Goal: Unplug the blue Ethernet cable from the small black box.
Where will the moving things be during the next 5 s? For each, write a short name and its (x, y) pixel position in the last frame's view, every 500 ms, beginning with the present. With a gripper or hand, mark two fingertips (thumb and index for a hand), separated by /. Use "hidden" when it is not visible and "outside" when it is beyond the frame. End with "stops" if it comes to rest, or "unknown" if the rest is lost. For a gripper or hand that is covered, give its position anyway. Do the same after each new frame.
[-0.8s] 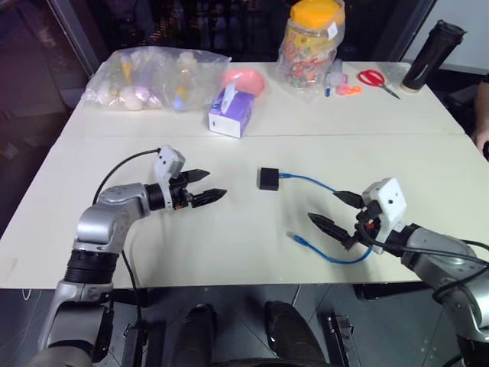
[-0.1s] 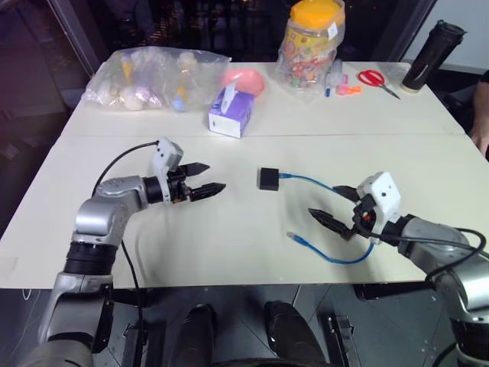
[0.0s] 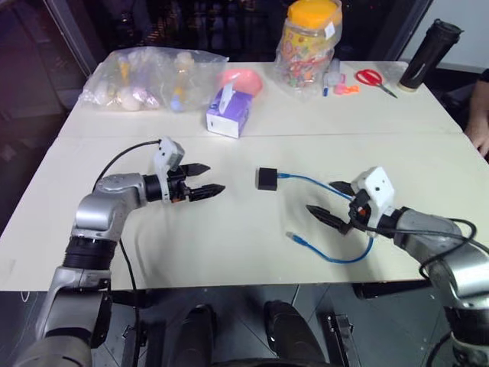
small black box: (268, 179) (263, 179) (257, 170) (252, 145) (249, 130) (247, 122) (248, 118) (252, 125) (253, 129) (236, 122) (253, 133)
blue Ethernet cable: (333, 219) (330, 219) (328, 216) (323, 198) (320, 187) (319, 178) (323, 173) (328, 179) (333, 186) (343, 191) (356, 214)
left gripper: (211, 168)/(225, 187) (206, 176)/(220, 195) (211, 173)/(224, 190) (243, 141)/(249, 152) (256, 128)/(261, 132) (255, 123)/(260, 121) (259, 120)/(263, 116) (263, 128)/(267, 124) (263, 132)/(268, 128) (246, 125)/(251, 120) (261, 134)/(266, 135)
right gripper: (329, 183)/(306, 206) (293, 176)/(283, 189) (271, 168)/(269, 173) (268, 137)/(266, 144) (271, 123)/(265, 128) (281, 120)/(268, 120) (285, 114)/(274, 112) (277, 111)/(271, 108) (273, 113)/(269, 110) (299, 111)/(296, 106) (335, 137)/(332, 139)
human hand: (468, 141)/(481, 156) (460, 134)/(468, 144) (465, 141)/(478, 152) (465, 135)/(476, 148) (466, 135)/(477, 148) (471, 142)/(483, 154) (474, 146)/(486, 157) (473, 144)/(483, 154) (472, 142)/(480, 151) outside outside

